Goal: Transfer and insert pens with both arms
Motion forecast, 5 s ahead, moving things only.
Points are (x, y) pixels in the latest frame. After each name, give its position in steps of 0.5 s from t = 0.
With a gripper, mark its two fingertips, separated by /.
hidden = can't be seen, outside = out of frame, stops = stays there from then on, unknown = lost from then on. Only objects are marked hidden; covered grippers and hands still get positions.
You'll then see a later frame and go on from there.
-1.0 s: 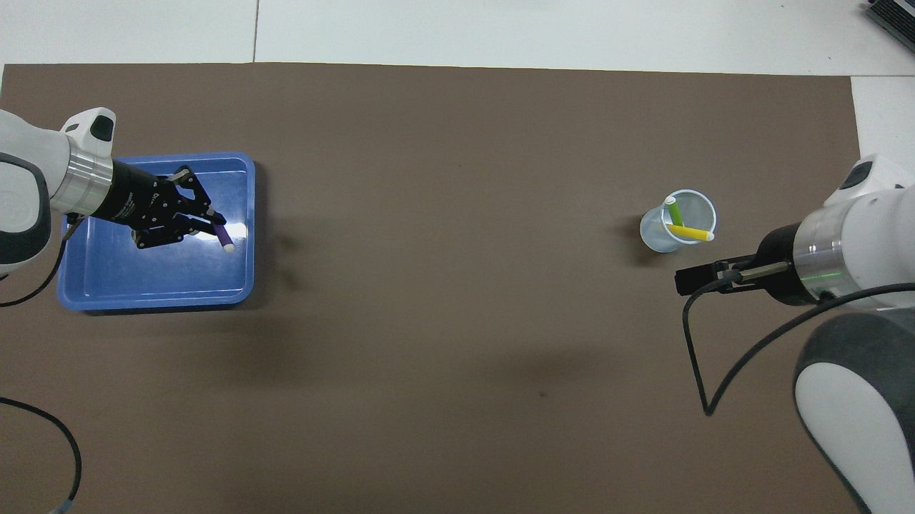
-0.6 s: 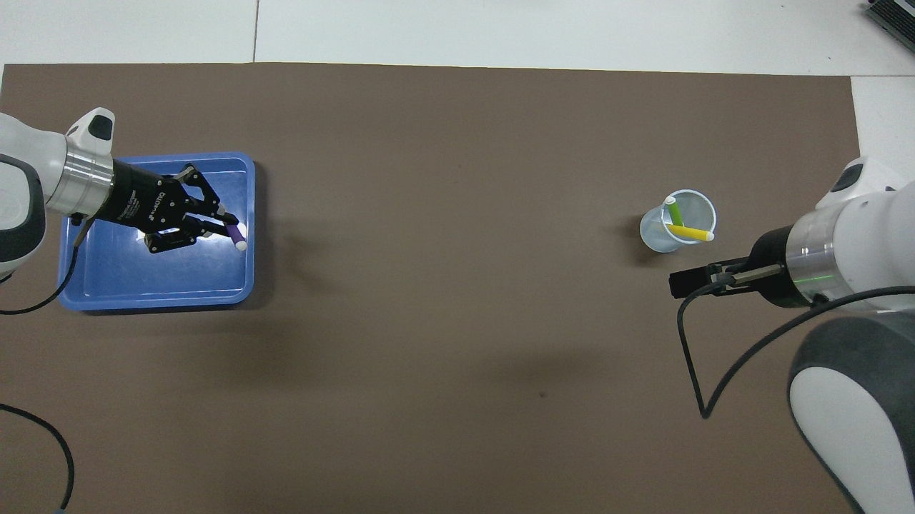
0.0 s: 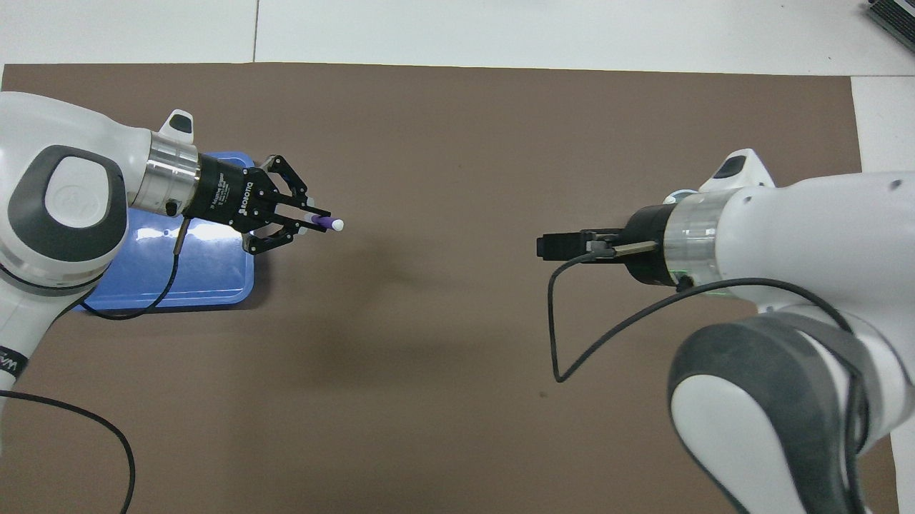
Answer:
purple pen: (313, 220) (379, 224) (426, 233) (444, 243) (448, 244) (448, 244) (449, 243) (452, 240) (454, 240) (455, 238) (468, 233)
robot's left gripper: (322, 215)/(319, 225) (394, 201)/(393, 212) (443, 232)/(442, 243) (451, 237)/(450, 248) (453, 237)/(451, 248) (453, 237)/(451, 248) (454, 236)/(452, 247) (458, 234)/(456, 245) (460, 234)/(458, 245) (460, 231)/(459, 243) (459, 214)/(455, 251)
robot's right gripper: (605, 246)/(546, 248) (523, 248)/(464, 246) (508, 247)/(449, 248) (510, 236)/(461, 240) (502, 234)/(460, 238) (496, 235)/(461, 238) (489, 236)/(462, 238) (484, 236)/(463, 238) (477, 237)/(466, 238) (478, 235)/(467, 235) (482, 230)/(471, 231)

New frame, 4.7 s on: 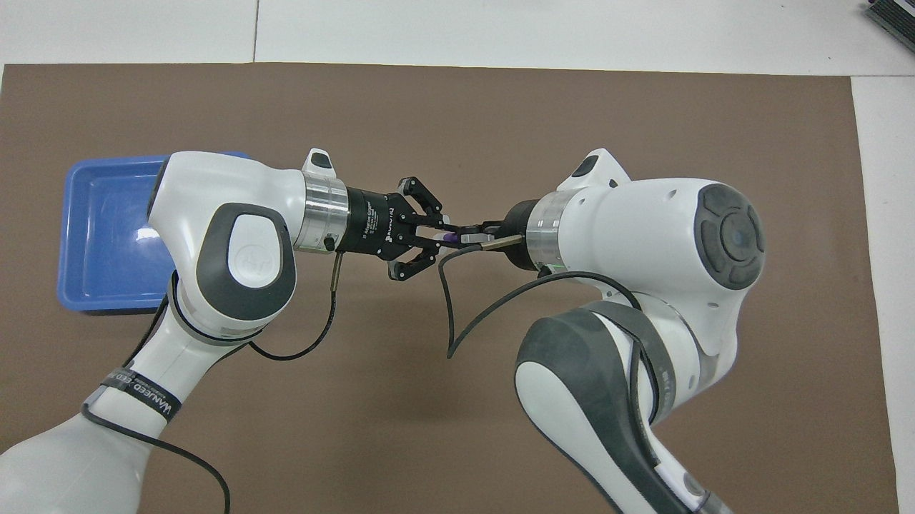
purple pen: (455, 237) (475, 230) (540, 219) (621, 216) (702, 215) (734, 214) (720, 205) (708, 214) (700, 221) stops
robot's left gripper: (460, 230)/(459, 242) (456, 204)/(450, 259) (418, 202)/(402, 262) (341, 189)/(299, 232) (264, 174)/(201, 178) (190, 178)/(118, 169) (140, 213)/(53, 205) (145, 217)/(59, 209) (144, 217)/(59, 209) (122, 213)/(41, 215) (124, 214)/(44, 215)
robot's right gripper: (478, 233)/(467, 234) (486, 228)/(475, 229) (555, 214)/(544, 215) (661, 209)/(650, 210) (733, 212)/(722, 215) (748, 200)/(736, 203) (731, 197)/(720, 200) (727, 206)/(716, 209) (719, 216)/(709, 219) (731, 215)/(705, 222) (751, 207)/(696, 221)

